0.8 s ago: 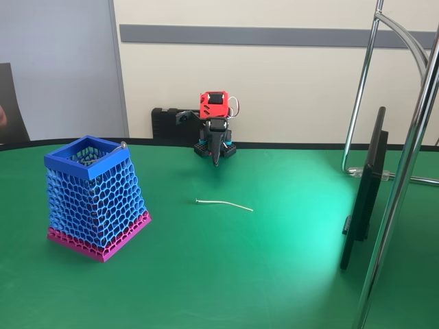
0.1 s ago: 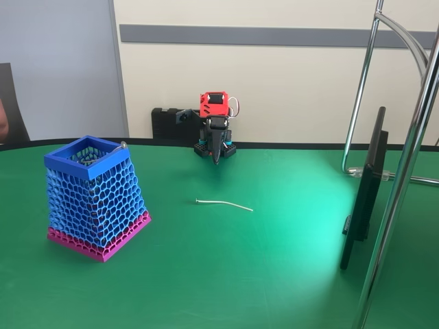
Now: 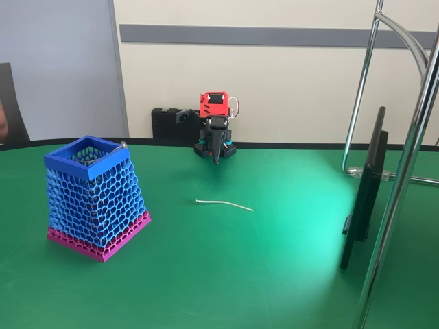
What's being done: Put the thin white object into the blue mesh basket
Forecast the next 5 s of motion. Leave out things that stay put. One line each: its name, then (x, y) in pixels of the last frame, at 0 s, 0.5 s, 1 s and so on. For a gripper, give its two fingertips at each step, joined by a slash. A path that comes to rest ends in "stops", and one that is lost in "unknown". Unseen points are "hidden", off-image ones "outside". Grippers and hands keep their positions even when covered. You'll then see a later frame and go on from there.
thin white stick: (224, 203) (224, 203) (224, 203) (224, 203) (224, 203) (224, 203) (224, 203) (224, 202) (185, 164) (145, 127) (99, 100)
gripper: (216, 165)/(216, 165) (217, 165)/(217, 165) (216, 170)/(216, 170) (212, 169)/(212, 169) (204, 180)/(204, 180) (203, 188)/(201, 191) (206, 197)/(204, 202) (205, 199)/(205, 200) (191, 181)/(191, 181) (134, 119)/(135, 118) (80, 71)/(80, 70)

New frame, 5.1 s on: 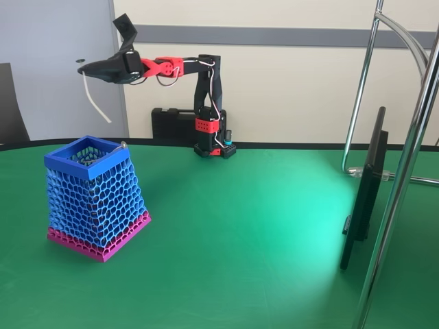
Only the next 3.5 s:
thin white stick: (89, 95) (77, 130) (110, 151) (109, 144) stops
gripper: (73, 68)/(74, 68) (69, 104)/(70, 104) (103, 130)/(113, 130) (152, 123)/(158, 120) (197, 128)/(197, 128) (205, 152)/(205, 152) (208, 165)/(208, 165) (208, 165)/(208, 165)

